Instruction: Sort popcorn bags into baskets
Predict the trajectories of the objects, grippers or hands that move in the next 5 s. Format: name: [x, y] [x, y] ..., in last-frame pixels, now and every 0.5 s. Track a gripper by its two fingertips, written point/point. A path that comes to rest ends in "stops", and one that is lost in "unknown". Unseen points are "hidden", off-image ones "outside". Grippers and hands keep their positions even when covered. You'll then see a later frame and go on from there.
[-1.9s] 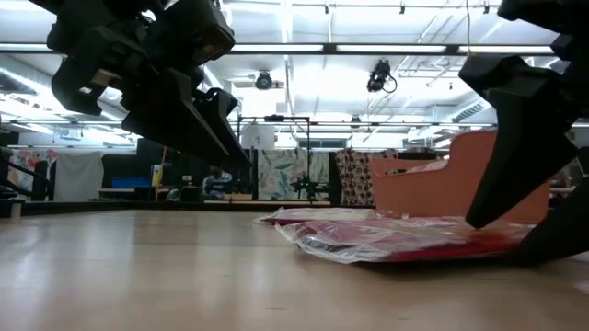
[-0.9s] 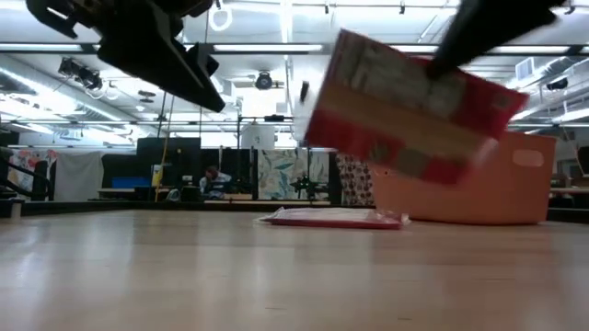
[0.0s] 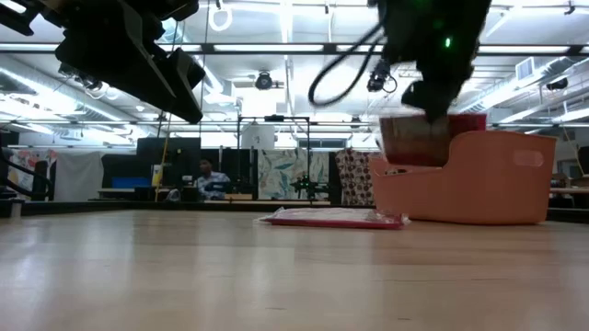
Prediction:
red plastic-wrapped popcorn bag: [433, 147] [442, 168] [445, 173] stops
robot's left gripper: [199, 119]/[175, 107] [218, 110]/[199, 102] [262, 169]/[254, 174] [265, 203]/[258, 217] [282, 211]/[275, 228] [273, 228]/[273, 229] [278, 215]/[276, 220] [269, 208]/[260, 224] [266, 216]/[261, 224] [266, 216]/[265, 216] [269, 202]/[269, 202]
robot's right gripper: [430, 117]/[430, 117] [434, 143]/[438, 137] [360, 121]/[363, 118] [352, 161]/[355, 159] [346, 169]/[348, 167] [336, 150]/[337, 150] [353, 166]/[354, 164] [352, 165]/[353, 163] [346, 159]/[347, 159] [348, 162]/[348, 160] [342, 209]/[345, 193]

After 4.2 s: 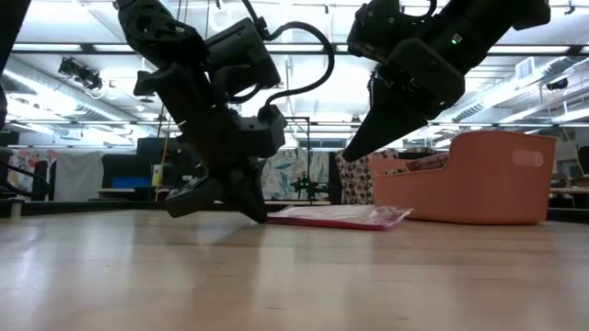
red plastic-wrapped popcorn bag: [332, 217] [335, 212] [338, 207] [341, 202] [373, 128] [432, 115] [447, 150] [451, 165] stops
red and yellow popcorn bag: hidden hidden hidden hidden [336, 215] [336, 215] [336, 215] [336, 215] [336, 215] [321, 213] [299, 213]
robot's left gripper: [264, 220]/[263, 222] [268, 209]/[267, 210] [273, 196]/[273, 196] [259, 188]/[257, 190] [219, 182]/[215, 185] [202, 165]/[197, 167] [234, 154]/[230, 157] [273, 183]/[272, 188] [297, 192]/[298, 195] [286, 221]/[287, 225] [227, 239]/[221, 242]
robot's right gripper: [347, 160]/[348, 159] [350, 176]/[350, 170] [344, 220]/[346, 202] [352, 205]/[352, 202] [370, 111]/[370, 109] [430, 107]/[431, 105] [436, 139]/[440, 134] [403, 102]/[411, 100] [380, 109]/[385, 109] [378, 105]/[383, 106] [386, 163]/[383, 159]

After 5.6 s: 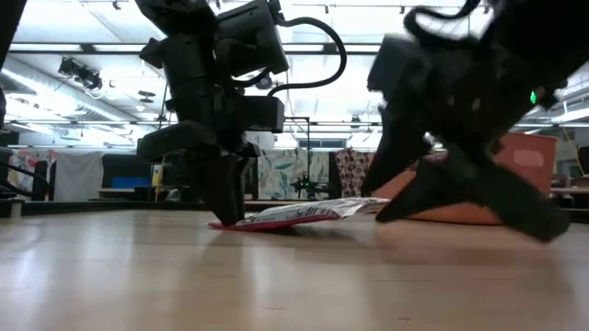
red and yellow popcorn bag: [296, 214] [294, 212] [331, 182] [378, 97] [428, 122] [479, 147] [479, 150] stops
robot's left gripper: [229, 236]/[222, 239] [231, 235]/[225, 238] [248, 149]/[244, 151] [242, 141]/[236, 142] [243, 139]/[238, 141] [252, 134]/[246, 134] [221, 125]/[213, 122] [171, 78]/[161, 70] [154, 51]/[144, 40] [148, 53]/[148, 52] [147, 69]/[146, 69]
robot's right gripper: [379, 219]/[365, 193] [345, 217]/[341, 206] [369, 165]/[369, 165] [404, 81]/[404, 80] [456, 102]/[456, 102] [493, 144]/[496, 141] [482, 113]/[488, 114] [460, 104]/[465, 109] [454, 85]/[454, 95] [456, 87]/[455, 89] [456, 76]/[455, 78]

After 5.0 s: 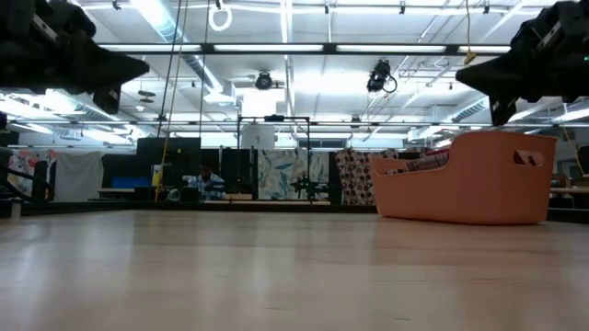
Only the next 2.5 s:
robot's right gripper: [456, 76]/[455, 78] [449, 91]/[449, 92] stops

